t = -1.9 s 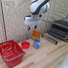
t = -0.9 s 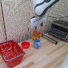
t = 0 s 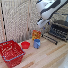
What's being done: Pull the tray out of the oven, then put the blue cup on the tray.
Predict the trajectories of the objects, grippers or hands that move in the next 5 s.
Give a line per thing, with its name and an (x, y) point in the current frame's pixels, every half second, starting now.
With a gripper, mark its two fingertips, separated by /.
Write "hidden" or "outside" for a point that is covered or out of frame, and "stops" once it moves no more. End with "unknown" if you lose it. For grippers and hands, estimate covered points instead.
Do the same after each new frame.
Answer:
gripper: (49, 24)/(45, 28) (52, 25)/(48, 29) (55, 26)/(51, 30) (52, 26)/(50, 30) (52, 28)/(50, 32) (55, 29)/(52, 33) (59, 29)/(55, 33) (58, 31)/(55, 34) (58, 31)/(56, 33) (58, 31)/(57, 31) (56, 31)/(56, 32)

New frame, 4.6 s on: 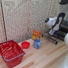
dark metal oven tray: (62, 30) (61, 30) (59, 31) (58, 31) stops
gripper: (58, 31)/(57, 31) (56, 32)/(55, 32) (52, 33)/(52, 33) (51, 33)/(50, 34) (52, 26)/(49, 30) (52, 19)/(50, 24) (52, 20)/(49, 24) (54, 20)/(50, 24) (51, 21)/(46, 25) (47, 25)/(42, 28) (47, 27)/(41, 30)

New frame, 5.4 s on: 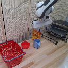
blue cup: (37, 44) (37, 44) (37, 44) (37, 44) (38, 43) (37, 42) (34, 40) (32, 39) (33, 32) (34, 26) (39, 20)
gripper: (47, 29)/(41, 31) (48, 36)/(41, 37) (46, 39)/(40, 40) (46, 42)/(40, 43) (43, 42)/(42, 42) (42, 40)/(42, 40) (39, 37)/(39, 37) (36, 38)/(35, 38) (37, 32)/(36, 32) (38, 25)/(37, 25) (42, 18)/(41, 18)

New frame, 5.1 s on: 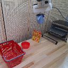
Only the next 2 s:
blue cup: (40, 19) (47, 17) (52, 19) (55, 23) (55, 26)
gripper: (43, 17)/(43, 17) (50, 16)/(49, 16) (55, 17)/(55, 17) (58, 21)/(58, 21) (59, 24)/(59, 24)

